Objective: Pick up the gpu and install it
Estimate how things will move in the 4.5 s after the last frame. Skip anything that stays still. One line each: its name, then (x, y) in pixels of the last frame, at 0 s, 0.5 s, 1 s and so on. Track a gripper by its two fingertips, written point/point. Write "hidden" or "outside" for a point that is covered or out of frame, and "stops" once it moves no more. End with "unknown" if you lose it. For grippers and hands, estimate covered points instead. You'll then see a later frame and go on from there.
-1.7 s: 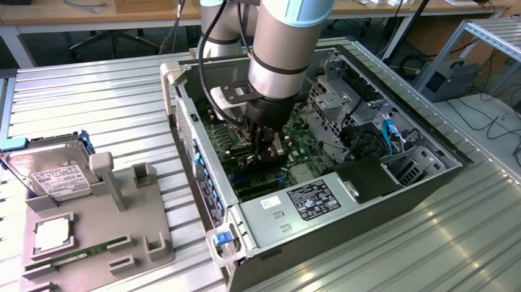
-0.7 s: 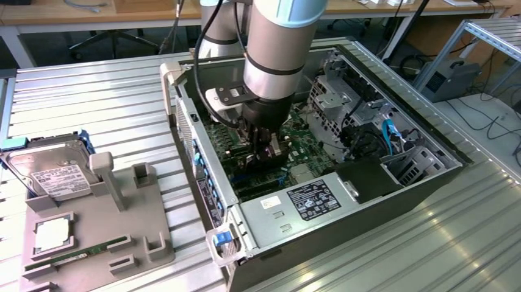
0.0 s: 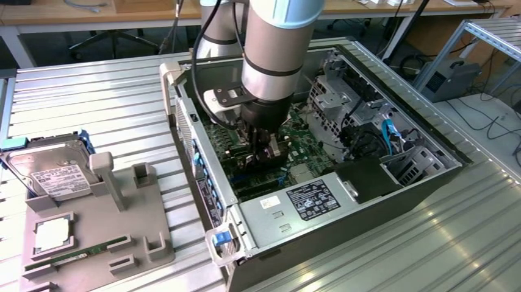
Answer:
gripper: (259, 163)/(257, 159) (258, 163)/(257, 159) (258, 163)/(256, 159) (258, 164)/(256, 160) (257, 165)/(256, 161) (259, 168)/(256, 160) (262, 163)/(257, 151) (267, 148)/(262, 136) (270, 140)/(265, 128) (271, 136)/(266, 125)

